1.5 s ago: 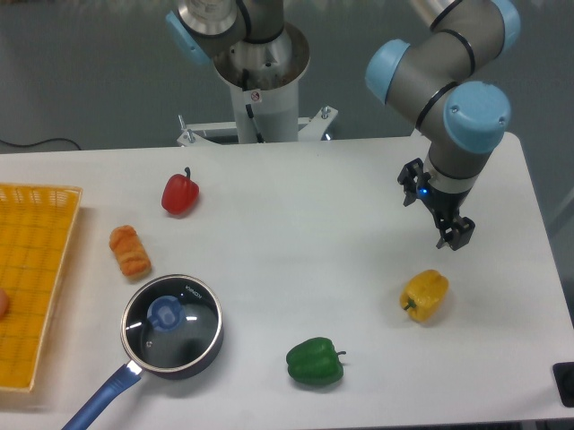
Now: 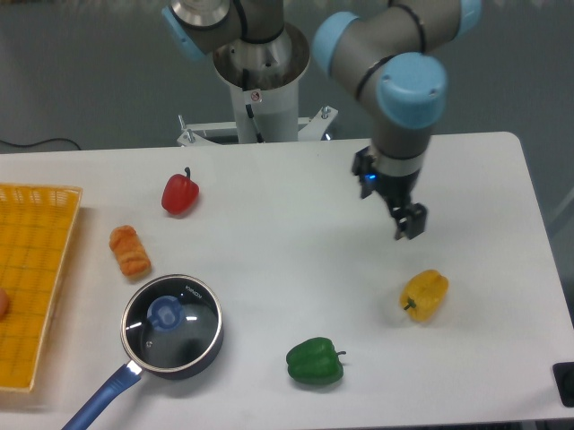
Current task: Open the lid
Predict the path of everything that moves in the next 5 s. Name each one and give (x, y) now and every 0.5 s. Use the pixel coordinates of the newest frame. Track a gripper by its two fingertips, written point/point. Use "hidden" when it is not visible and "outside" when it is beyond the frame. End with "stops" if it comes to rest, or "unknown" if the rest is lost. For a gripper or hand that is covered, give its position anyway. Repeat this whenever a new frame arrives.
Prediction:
gripper: (404, 233)/(372, 195) (296, 252)/(265, 214) (208, 282)/(190, 239) (184, 303)/(171, 259) (171, 330)/(160, 285) (174, 336)/(159, 292) (174, 336)/(157, 294) (172, 339)/(154, 297) (172, 336)/(156, 301) (173, 332)/(158, 300) (173, 329)/(160, 302)

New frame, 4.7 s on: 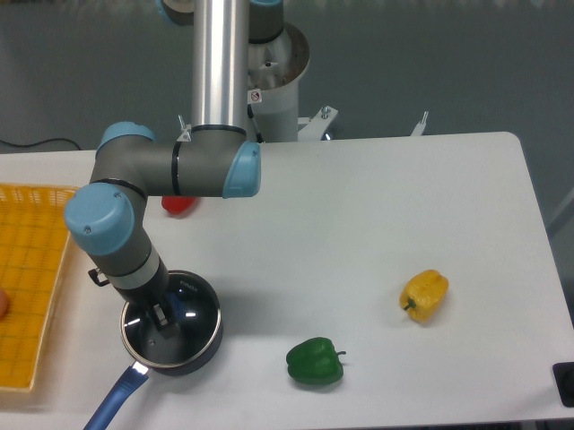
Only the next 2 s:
glass lid with blue knob: (170, 319) (168, 313) (166, 307) (171, 301) (190, 303)
gripper: (173, 331)/(159, 301) (173, 328)/(160, 302) (169, 320)/(157, 294) (172, 315)/(159, 289) (203, 316)/(190, 290)

